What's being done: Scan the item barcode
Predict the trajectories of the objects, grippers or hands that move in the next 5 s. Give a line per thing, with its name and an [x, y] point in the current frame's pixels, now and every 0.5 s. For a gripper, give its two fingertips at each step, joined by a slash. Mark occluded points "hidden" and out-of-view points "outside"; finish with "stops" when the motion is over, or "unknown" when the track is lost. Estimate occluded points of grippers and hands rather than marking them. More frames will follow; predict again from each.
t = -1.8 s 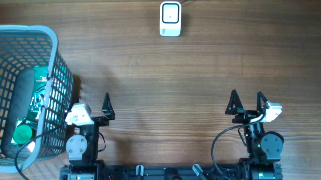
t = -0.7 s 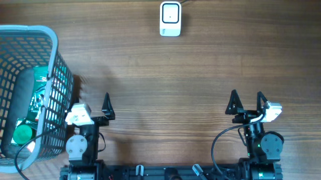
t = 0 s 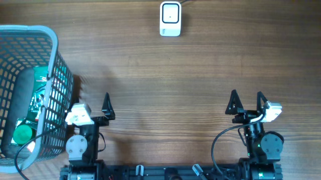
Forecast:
robot's left gripper: [80, 97]/[106, 94] [80, 97]/[106, 94] [80, 97]/[106, 94] [80, 97]/[106, 94] [80, 97]/[106, 94] [86, 95]/[112, 95] [78, 81]/[107, 82] [64, 59]/[95, 52] outside [16, 140]/[15, 113] [19, 150]/[17, 124]

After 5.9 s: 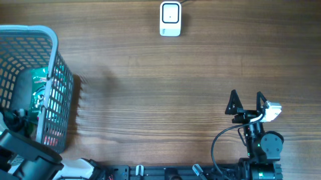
green 3M glove packet: [44, 99] [28, 92] [39, 90] [46, 95] [46, 95] [45, 97] [46, 97] [41, 94] [35, 100] [29, 114] [27, 114]
robot's left gripper: [31, 137]/[31, 123] outside [27, 120]/[30, 105] [40, 146]/[41, 122] [29, 133]/[30, 107] [21, 149]/[12, 125] [34, 149]/[27, 126] [36, 135]/[34, 120] outside outside [23, 134]/[22, 107]

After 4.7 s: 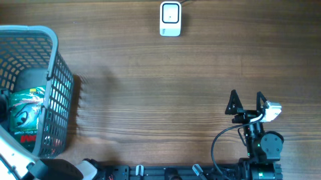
green 3M glove packet: [27, 119] [28, 110] [28, 101] [62, 49] [127, 45] [148, 58] [157, 86] [160, 93] stops
robot's left gripper: [10, 132]/[7, 102] [30, 132]/[28, 108] [38, 112]/[38, 112] [18, 41]/[18, 41] [138, 47]/[138, 47] [151, 60]/[151, 60] [157, 90]/[175, 90] [73, 36]/[103, 19] [2, 114]/[4, 82] [24, 125]/[27, 98] [25, 139]/[29, 114]

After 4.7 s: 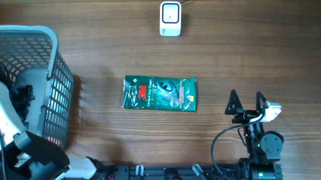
jar with green lid: hidden hidden hidden hidden hidden [24, 121] [33, 72] [82, 52] [147, 53] [204, 83] [207, 98]
robot's left gripper: [26, 128]/[30, 102] [18, 151]/[21, 125] [15, 157]/[14, 133] [26, 157]/[26, 139] [28, 155]/[27, 141] [23, 136]/[23, 122] [19, 80]/[23, 64] [21, 62]/[25, 45] [156, 49]/[171, 44] [201, 87]/[215, 87] [187, 81]/[212, 81]

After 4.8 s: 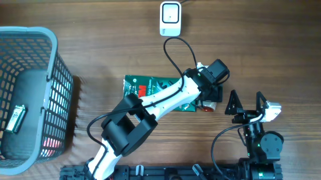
small red tissue pack: [51, 144] hidden [51, 144] [51, 144] [32, 127] [20, 91] [93, 69] [165, 96] [172, 107] stops
robot's left gripper: [198, 95]/[219, 96] [81, 45]/[108, 28] [25, 124]/[19, 98] [56, 139]/[54, 118] [46, 118]/[46, 117] [16, 86]/[16, 86] [99, 70]/[99, 70] [170, 97]/[170, 97] [165, 106]/[180, 102] [24, 83]/[30, 49] [33, 86]/[33, 59]

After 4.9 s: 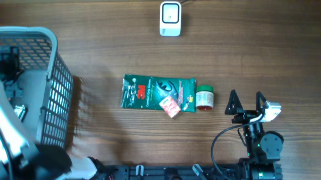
pale mint packet: hidden hidden hidden hidden [136, 89] [142, 102] stops
robot's left gripper: [20, 86]/[17, 56] [53, 91]/[56, 68] [62, 86]/[62, 86] [19, 66]/[19, 66] [140, 79]/[140, 79] [129, 88]/[152, 77] [13, 92]/[17, 57] [3, 128]/[8, 101] [8, 127]/[24, 105] [6, 132]/[18, 109] [12, 133]/[25, 111]

